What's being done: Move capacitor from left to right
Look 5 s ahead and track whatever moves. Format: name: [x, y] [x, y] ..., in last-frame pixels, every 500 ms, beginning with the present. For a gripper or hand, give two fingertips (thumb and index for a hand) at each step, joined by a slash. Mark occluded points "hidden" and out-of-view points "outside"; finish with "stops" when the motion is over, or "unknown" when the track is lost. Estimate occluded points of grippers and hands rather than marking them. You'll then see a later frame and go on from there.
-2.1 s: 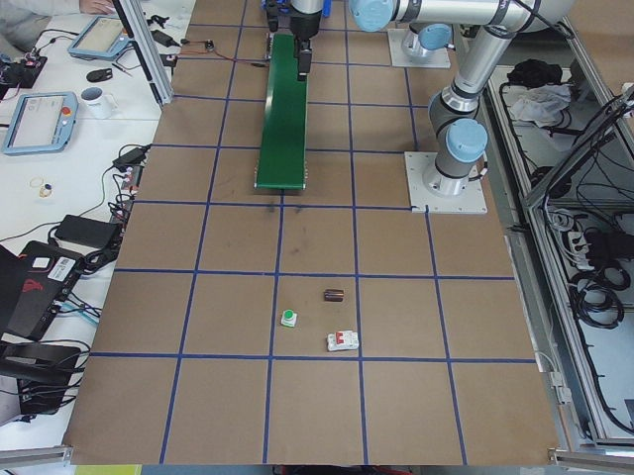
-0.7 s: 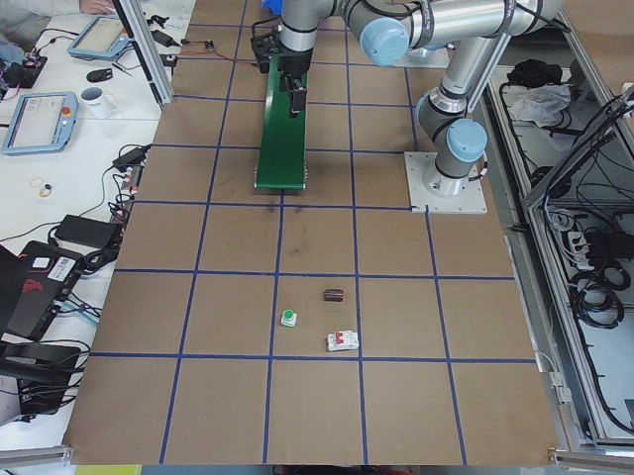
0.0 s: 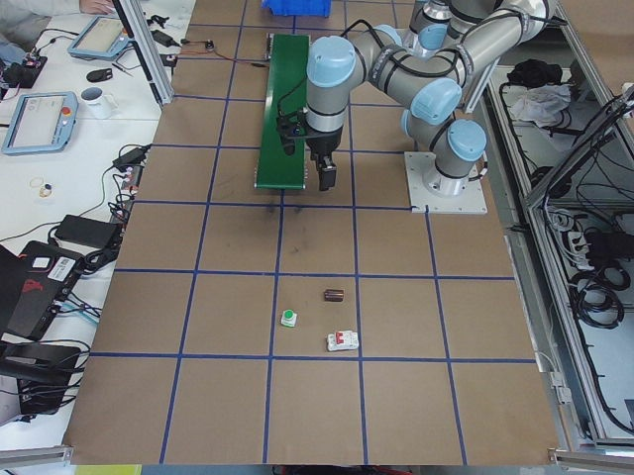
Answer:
dark brown cylindrical capacitor: [334, 295] [334, 295] [334, 295] [334, 295] [334, 295] [334, 295] [333, 284] [332, 271] [323, 238] [305, 186] [298, 158]
robot's left gripper: [323, 189]/[315, 161] [327, 262]/[326, 232] [313, 299]/[318, 269] [313, 298]/[317, 269] [322, 302]/[325, 273] [337, 308]/[339, 282] [342, 305]/[342, 290] [343, 295]/[344, 284] [333, 249]/[333, 239] [313, 191]/[314, 182] [306, 167]/[307, 158]
robot's right gripper: outside outside outside outside outside outside outside [285, 8]/outside [282, 25]/[283, 14] [285, 37]/[287, 27] [284, 45]/[287, 35]

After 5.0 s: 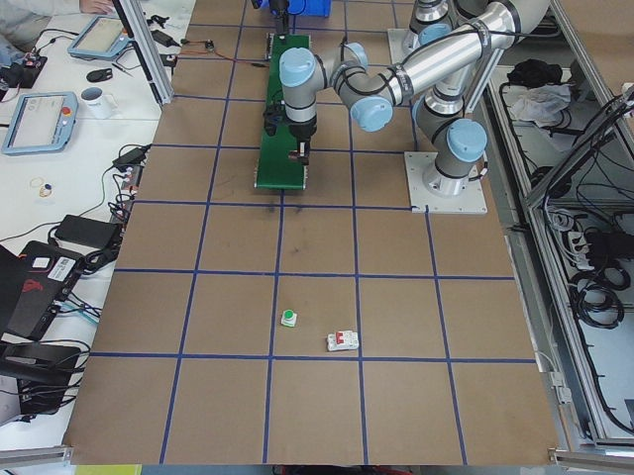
dark brown cylindrical capacitor: [297, 155] [296, 153] [291, 151] [282, 151] [280, 151] [279, 151] [279, 152] [279, 154] stops
hand on the left: outside outside outside outside outside [150, 12]/[153, 18] [155, 21]/[158, 27] [164, 36]/[167, 43] [169, 45]/[172, 53] stops
robot's left gripper: [306, 165]/[306, 157] [305, 160]/[305, 152] [302, 158]/[303, 150] [290, 159]/[291, 151] [286, 156]/[287, 148] [286, 159]/[287, 151] [287, 161]/[288, 153] [287, 161]/[288, 153] [288, 162]/[288, 154] [287, 163]/[289, 153] [288, 166]/[289, 144]
robot's right gripper: [284, 45]/[287, 35] [286, 49]/[288, 39] [286, 49]/[289, 39] [286, 47]/[289, 37] [286, 45]/[289, 35] [288, 33]/[291, 23] stops

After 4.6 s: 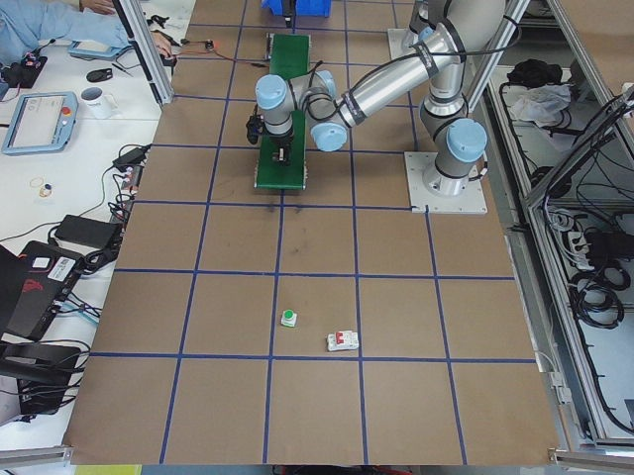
hand on the left: [169, 45]/[171, 52] [169, 45]/[171, 52] [175, 40]/[179, 46] [181, 34]/[188, 39] [178, 34]/[181, 41] [174, 35]/[175, 43] stops
robot's left gripper: [287, 163]/[289, 153] [288, 166]/[289, 143] [298, 148]/[295, 125] [303, 123]/[296, 101] stops

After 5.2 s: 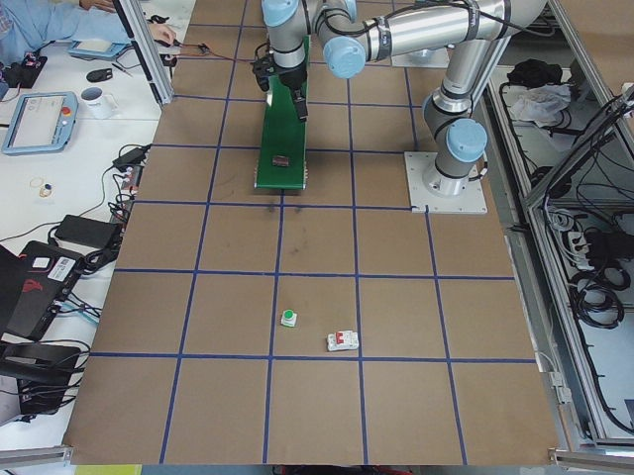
dark brown cylindrical capacitor: [280, 161] [282, 152] [284, 143] [285, 129] [286, 114] [287, 99] [288, 86] hidden hidden hidden hidden
hand on the left: [173, 35]/[174, 43] [167, 30]/[171, 32] [160, 26]/[168, 21] outside outside outside outside outside outside outside outside
robot's left gripper: [303, 121]/[297, 100] [303, 121]/[296, 100] [303, 121]/[296, 100] [303, 121]/[296, 100] [303, 121]/[296, 100] [303, 121]/[296, 100] [303, 121]/[296, 100] [302, 121]/[296, 101] [304, 112]/[297, 92] [298, 95]/[291, 72] [295, 90]/[288, 65]
robot's right gripper: [287, 24]/[290, 15] [288, 25]/[291, 16] [289, 27]/[292, 17] [289, 35]/[292, 27] [293, 57]/[295, 49] [301, 52]/[303, 42] [290, 54]/[292, 45] [296, 62]/[300, 53] [298, 62]/[302, 53] [291, 57]/[292, 52] [291, 31]/[291, 26]

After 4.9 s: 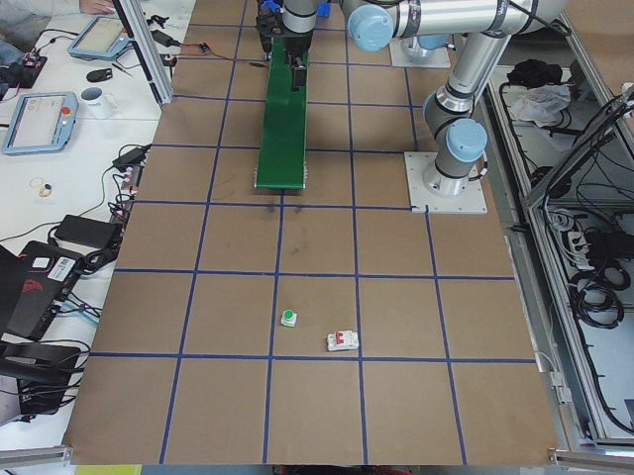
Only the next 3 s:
robot's left gripper: [295, 90]/[288, 66] [295, 90]/[289, 65] [300, 90]/[295, 69] [299, 73]/[295, 53] stops
robot's right gripper: [291, 36]/[291, 32] outside outside outside outside outside outside

